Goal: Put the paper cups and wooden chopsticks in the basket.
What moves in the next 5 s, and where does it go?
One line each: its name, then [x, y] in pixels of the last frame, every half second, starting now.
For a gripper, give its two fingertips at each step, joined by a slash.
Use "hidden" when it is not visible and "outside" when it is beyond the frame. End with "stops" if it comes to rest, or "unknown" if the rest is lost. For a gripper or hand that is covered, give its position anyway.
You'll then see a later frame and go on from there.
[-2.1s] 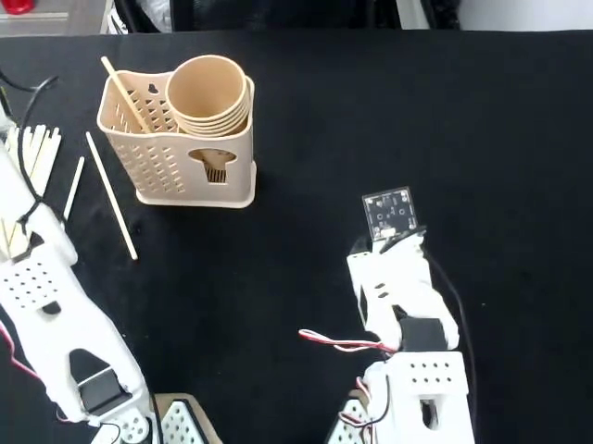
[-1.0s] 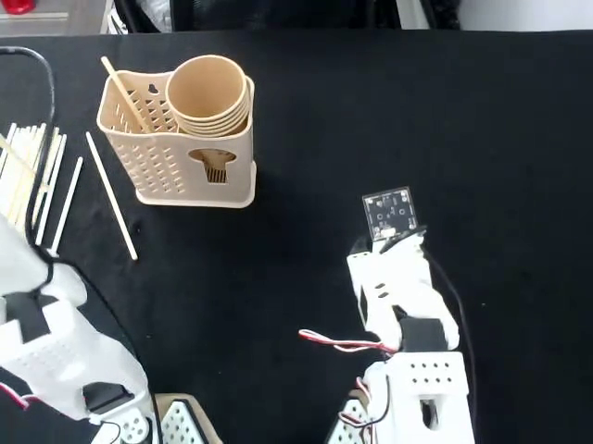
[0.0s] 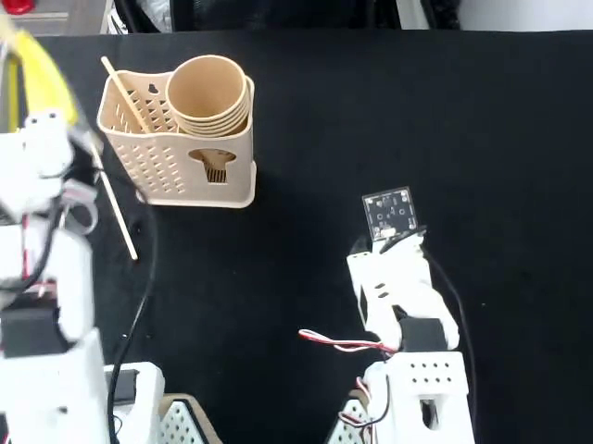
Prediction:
wooden chopstick: [48, 81] [94, 46] [119, 47] [124, 83] [126, 107] stops
wooden chopstick: hidden hidden [48, 205] hidden [48, 205] [48, 205] [48, 205] [48, 205] [39, 203] [23, 192] hidden
left gripper: [7, 37]/[19, 31] [53, 2]/[68, 0] [89, 13]/[101, 10] [102, 42]/[126, 31] [53, 105]/[89, 95] [15, 161]/[47, 157] [22, 173]/[50, 170] [37, 169]/[64, 165] [42, 168]/[51, 166] [24, 157]/[33, 155] outside

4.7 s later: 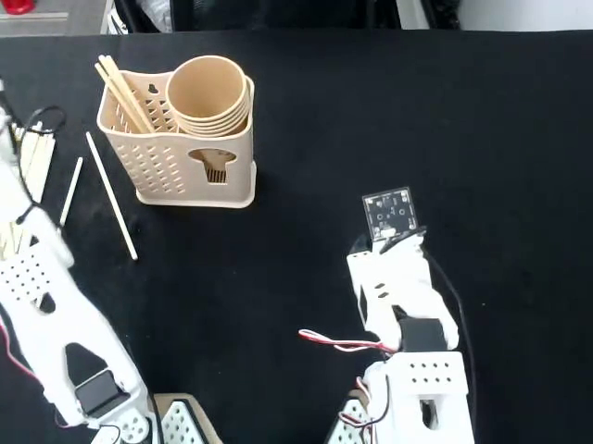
wooden chopstick: [4, 192] hidden hidden hidden [2, 97] [37, 91] [97, 81] [94, 45] [111, 43] [105, 55] [136, 92]
left gripper: [2, 162]/[9, 160] outside outside outside outside outside [77, 17]/[89, 11] [54, 3]/[68, 2] [73, 0]/[87, 0] [87, 35]/[99, 31] [76, 61]/[102, 49]

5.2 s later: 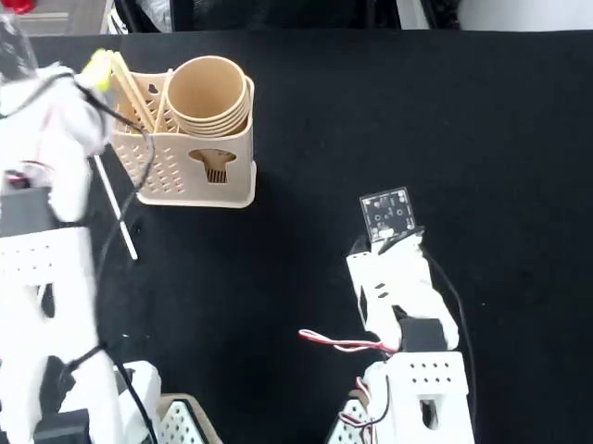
wooden chopstick: [59, 232] [59, 232] [59, 232] [67, 224] [85, 203] [96, 193] [98, 192] [102, 191] [96, 197] [92, 199] [88, 202]
wooden chopstick: [111, 195] [111, 195] [111, 195] [111, 195] [111, 195] [111, 195] [111, 195] [109, 197] [103, 204] [106, 204] [110, 203]
left gripper: [67, 67]/[102, 50] [13, 153]/[43, 146] [42, 187]/[72, 184] [58, 178]/[83, 172] [64, 162]/[86, 155] [73, 159]/[96, 151] [79, 159]/[99, 152] [84, 162]/[97, 156] [78, 165]/[90, 160] [72, 167]/[84, 162] [66, 169]/[78, 164]

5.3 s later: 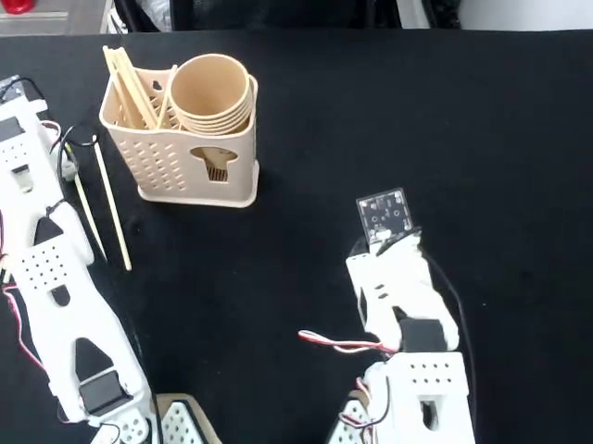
wooden chopstick: [85, 203] hidden hidden hidden [9, 190] hidden hidden [51, 68] [80, 62] [110, 56] [122, 80]
left gripper: [63, 170]/[75, 166] [64, 170]/[76, 166] [66, 170]/[76, 166] [61, 164]/[70, 159] [20, 152]/[29, 148] [1, 153]/[8, 149] [1, 115]/[11, 111] [3, 53]/[16, 48] [38, 12]/[51, 9] [72, 9]/[83, 5] [62, 51]/[85, 40]

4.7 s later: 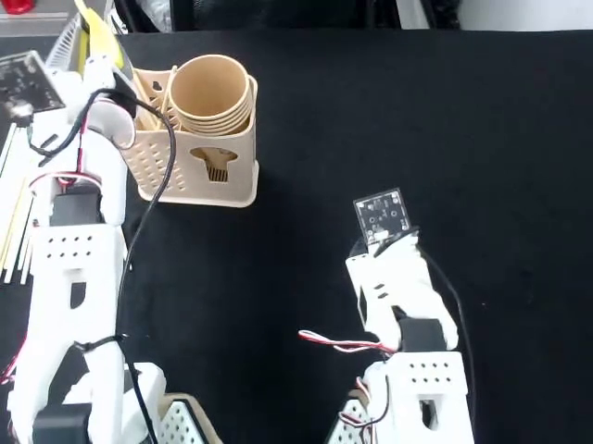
wooden chopstick: [116, 55] [126, 97] [128, 105] stops
wooden chopstick: [112, 203] [112, 203] [112, 203] [112, 203] [110, 203] [99, 205] [78, 186] [62, 122] [46, 57] [77, 56] [108, 54]
left gripper: [79, 14]/[90, 8] [50, 76]/[81, 62] [33, 141]/[63, 127] [62, 162]/[91, 149] [78, 170]/[102, 159] [74, 169]/[85, 164] [51, 137]/[61, 132] [26, 71]/[34, 66] [0, 4]/[7, 0] [37, 10]/[46, 5] [73, 16]/[84, 10]

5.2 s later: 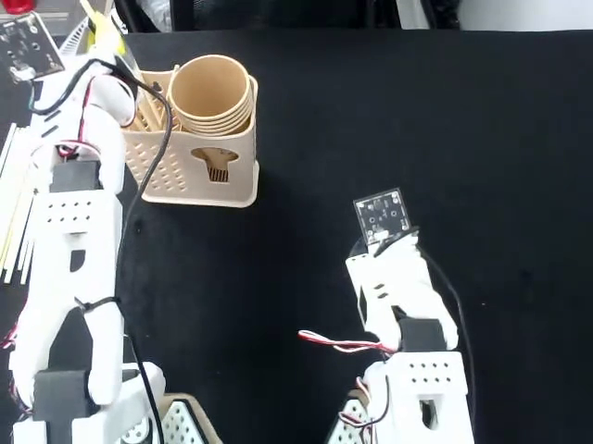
wooden chopstick: [120, 54] [131, 69] [142, 84] [148, 92] stops
wooden chopstick: [38, 210] [38, 210] [38, 210] [38, 210] [39, 210] [43, 212] [34, 216] [17, 222] [4, 227] hidden [37, 83]
left gripper: [88, 19]/[99, 12] [68, 73]/[86, 66] [49, 127]/[73, 121] [42, 163]/[69, 158] [52, 168]/[74, 167] [56, 171]/[70, 172] [42, 171]/[51, 172] [19, 170]/[26, 169] [0, 168]/[6, 166] outside [0, 44]/[3, 41]

